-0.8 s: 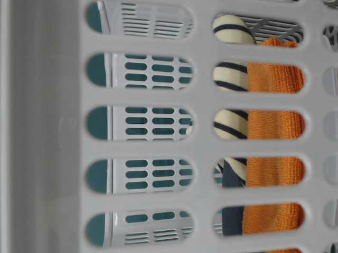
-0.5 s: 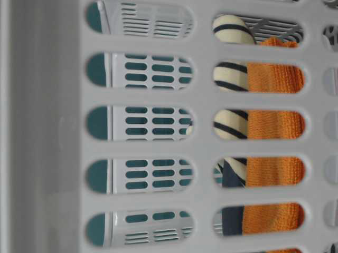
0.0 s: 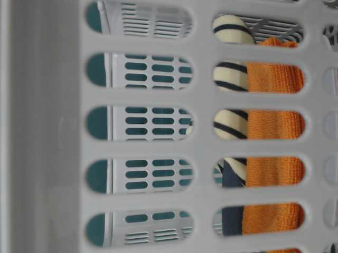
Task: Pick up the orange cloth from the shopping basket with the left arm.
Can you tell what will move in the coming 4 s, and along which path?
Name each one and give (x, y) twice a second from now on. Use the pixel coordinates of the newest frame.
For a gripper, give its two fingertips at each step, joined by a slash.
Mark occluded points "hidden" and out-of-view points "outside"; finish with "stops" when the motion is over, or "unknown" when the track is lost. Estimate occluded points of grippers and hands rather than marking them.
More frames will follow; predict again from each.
orange cloth: (276, 148) (276, 148) (276, 148) (278, 150) (279, 151) (253, 144) (233, 138) hidden hidden
black and white robot gripper: outside (123, 164)/(121, 170) (199, 154)/(197, 159) (255, 145)/(258, 157) (289, 139)/(295, 154) (258, 136)/(259, 148) (233, 134)/(230, 143) outside outside

